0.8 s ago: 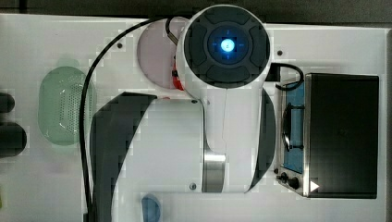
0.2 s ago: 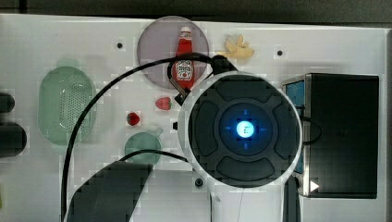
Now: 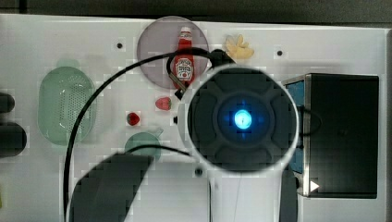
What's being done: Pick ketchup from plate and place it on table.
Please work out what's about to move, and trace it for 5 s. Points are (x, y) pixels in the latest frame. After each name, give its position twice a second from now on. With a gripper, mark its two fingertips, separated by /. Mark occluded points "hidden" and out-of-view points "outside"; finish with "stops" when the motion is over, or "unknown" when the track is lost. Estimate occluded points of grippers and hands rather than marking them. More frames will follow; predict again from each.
red ketchup bottle: (185, 60) (185, 60) hidden hidden hidden (185, 60) (182, 59) (181, 57) (183, 55) (190, 49) (205, 82)
gripper: (226, 135)/(194, 103) (220, 113)/(188, 92) (208, 101)/(178, 85) (204, 88)/(176, 80) (202, 77)/(175, 73) (201, 74)/(175, 71) (197, 77)/(173, 74) (195, 74)/(177, 73) (196, 73)/(178, 71) (207, 64)/(183, 61) (224, 104)/(198, 97)

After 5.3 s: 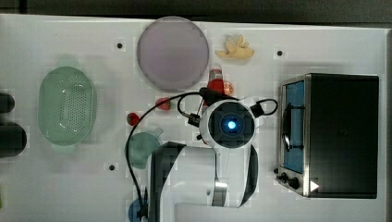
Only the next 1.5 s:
red ketchup bottle: (214, 109) (208, 120) stops
gripper: (226, 133)/(204, 125) (219, 143)/(201, 135) (220, 142)/(196, 132) (216, 135)/(191, 120)

